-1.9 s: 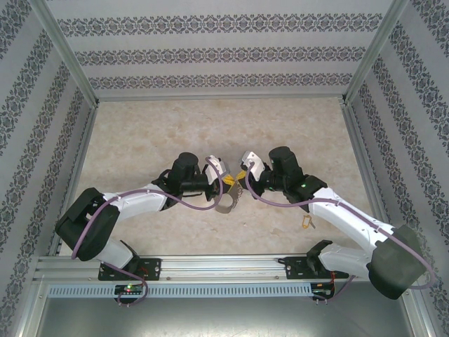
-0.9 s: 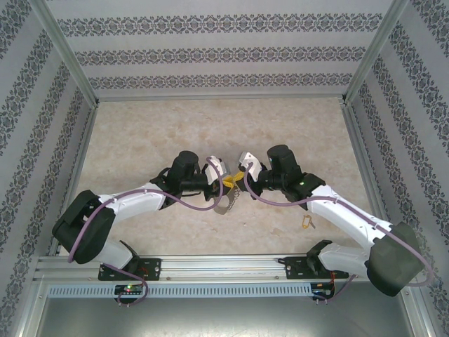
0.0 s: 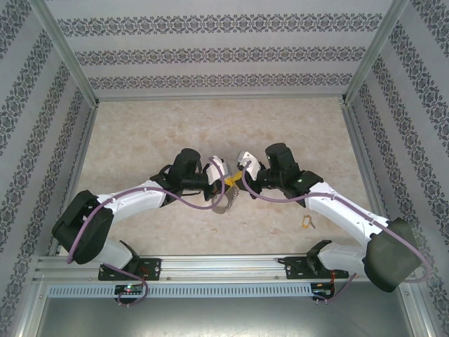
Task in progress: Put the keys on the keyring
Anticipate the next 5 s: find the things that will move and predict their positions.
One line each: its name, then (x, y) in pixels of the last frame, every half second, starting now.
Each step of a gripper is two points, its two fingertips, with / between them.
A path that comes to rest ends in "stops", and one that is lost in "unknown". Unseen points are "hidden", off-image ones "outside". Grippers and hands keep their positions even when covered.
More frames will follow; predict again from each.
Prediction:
large metal keyring disc: (224, 197) (223, 197) (225, 195) (227, 194) (227, 194) (227, 193) (228, 193) (229, 192) (233, 191) stops
robot's left gripper: (233, 184)/(233, 184) (233, 184)/(233, 184) (233, 181)/(233, 181) (233, 178)/(233, 180) (233, 177)/(234, 181) (232, 181)/(232, 181) (232, 179)/(232, 179) (232, 179)/(232, 179) (232, 177)/(233, 179) stops
robot's right gripper: (233, 180)/(233, 180) (233, 183)/(233, 182) (238, 178)/(238, 178) (236, 177)/(237, 177) (235, 176)/(235, 175) (235, 177)/(235, 177) (238, 176)/(238, 176) (237, 176)/(237, 176) (239, 173)/(239, 173) (236, 174)/(237, 174) (235, 175)/(236, 175)

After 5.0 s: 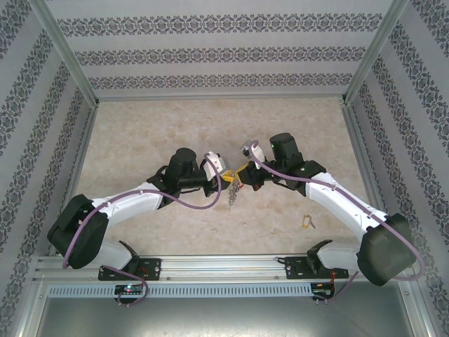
large metal keyring disc: (232, 190) (232, 190) (231, 190) (230, 191) (229, 191) (229, 195) (226, 204) stops
key with red tag: (241, 185) (241, 184) (239, 184) (238, 184) (239, 187) (247, 199) (252, 215) (255, 214) (255, 214) (254, 214) (251, 212)
key with purple tag: hidden hidden hidden hidden (238, 184) hidden hidden (252, 225) stops
robot's left gripper: (232, 174)/(234, 179) (233, 176)/(233, 176) (233, 176)/(233, 176) (232, 177)/(232, 177) (233, 176)/(234, 179) (230, 176)/(232, 185) (215, 169)/(224, 175) (200, 183)/(212, 181) (204, 198)/(216, 194) (209, 201)/(219, 197) (213, 199)/(222, 195)
robot's right gripper: (235, 175)/(236, 175) (239, 173)/(239, 173) (239, 175)/(239, 174) (238, 173)/(238, 172) (237, 174)/(237, 174) (246, 187)/(247, 187) (247, 213)/(250, 212) (248, 198)/(255, 199) (239, 204)/(245, 203) (237, 204)/(243, 204) (234, 204)/(239, 204)

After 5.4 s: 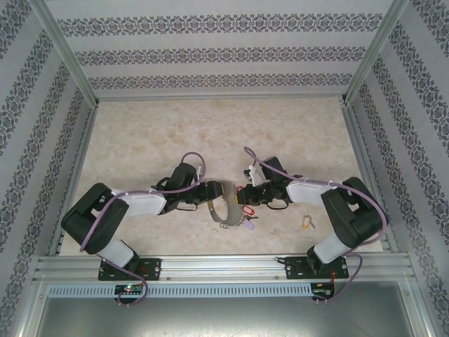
large metal keyring disc: (226, 204) (228, 182) (231, 160) (224, 153) (218, 150) (222, 150) stops
key with red tag: (241, 190) hidden hidden hidden (234, 169) (243, 163) stops
key with red tag: (249, 211) hidden hidden hidden (217, 184) (221, 182) (221, 183) (222, 184) (226, 179) stops
key with purple tag: (249, 223) (250, 206) (250, 189) (230, 188) (210, 190) (215, 189) (216, 189) (216, 189) (221, 181) stops
robot's left gripper: (213, 195)/(223, 191) (203, 167)/(215, 161) (221, 149)/(222, 149) (217, 124)/(217, 124) (220, 137)/(220, 137) (220, 135)/(220, 136) (220, 137)/(220, 138) stops
robot's right gripper: (236, 201)/(237, 201) (244, 170)/(245, 170) (244, 158)/(245, 158) (261, 152)/(274, 147) (248, 168)/(254, 160) (239, 176)/(241, 173) (236, 178)/(236, 177) (233, 179)/(234, 178) (232, 178)/(232, 177) (231, 176)/(232, 175) (231, 174)/(232, 171)

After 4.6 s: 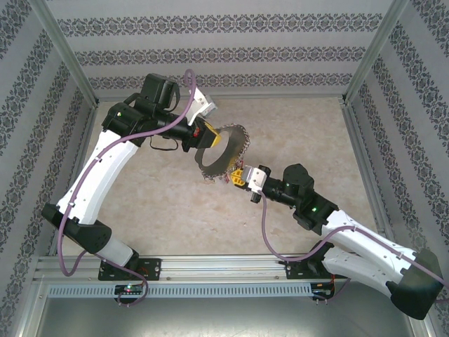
robot's right gripper: (231, 176)/(231, 175) (232, 173)/(233, 170) (232, 173)/(233, 170) (230, 173)/(231, 169) (229, 174)/(231, 169) (228, 175)/(231, 168) (227, 173)/(230, 166) (225, 172)/(229, 165) (228, 168)/(232, 161) (230, 171)/(233, 164) (230, 171)/(233, 165)

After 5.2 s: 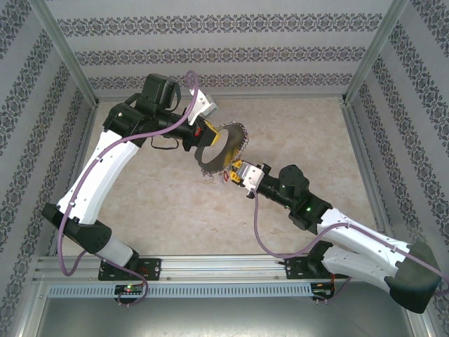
key with red tag: (226, 177) (225, 178) (225, 178) (225, 179) (215, 178) (219, 181) (213, 182) (214, 182) (217, 182) (219, 180) (218, 178)
key with purple tag: (223, 179) (222, 182) (222, 183) (223, 183) (211, 184) (215, 185) (209, 186) (210, 187) (213, 185) (216, 181) (214, 180)
robot's left gripper: (220, 137)/(220, 137) (220, 137)/(220, 137) (221, 138)/(221, 138) (221, 138)/(221, 139) (220, 142)/(221, 142) stops
robot's right gripper: (230, 171)/(233, 165) (233, 170)/(235, 165) (232, 171)/(233, 167) (231, 171)/(232, 167) (232, 174)/(234, 171) (227, 178)/(228, 174) (224, 178)/(226, 174) (223, 177)/(224, 173) (222, 175)/(224, 171) (221, 174)/(223, 169) (219, 173)/(222, 167)

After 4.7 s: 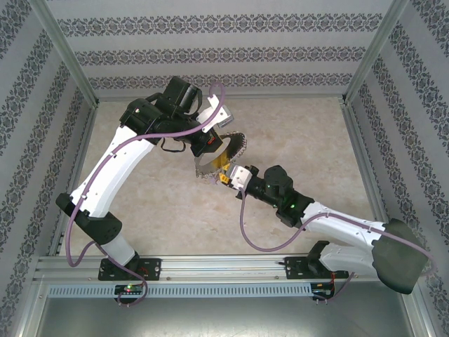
large metal keyring disc: (220, 154) (220, 153) (220, 151) (220, 150) (219, 150) (217, 150) (221, 159) (224, 168) (227, 178) (228, 188) (228, 192)
key with green tag: hidden hidden hidden hidden hidden hidden hidden hidden (242, 185) hidden (241, 199)
key with red tag: (218, 179) (218, 177) (217, 176) (217, 176) (217, 176) (217, 176) (225, 181) (232, 186) (237, 192) (233, 203) (235, 201)
key with purple tag: (214, 180) (214, 180) (214, 179) (213, 180) (214, 180) (215, 180) (221, 184) (228, 189) (233, 194) (230, 200) (232, 198)
robot's left gripper: (222, 144)/(222, 145) (222, 142)/(222, 142) (221, 141)/(221, 142) (221, 141)/(221, 141) (221, 141)/(221, 141) (218, 139)/(218, 139) (218, 140)/(218, 140) (212, 156)/(217, 156) (208, 171)/(217, 170) (195, 166)/(204, 164) (194, 164)/(201, 163)
robot's right gripper: (220, 173)/(223, 168) (220, 171)/(222, 166) (222, 166)/(223, 163) (221, 165)/(224, 162) (221, 163)/(223, 161) (224, 164)/(225, 164) (232, 168)/(232, 167) (237, 176)/(237, 176) (243, 179)/(244, 178) (243, 183)/(243, 182) (236, 200)/(236, 199)

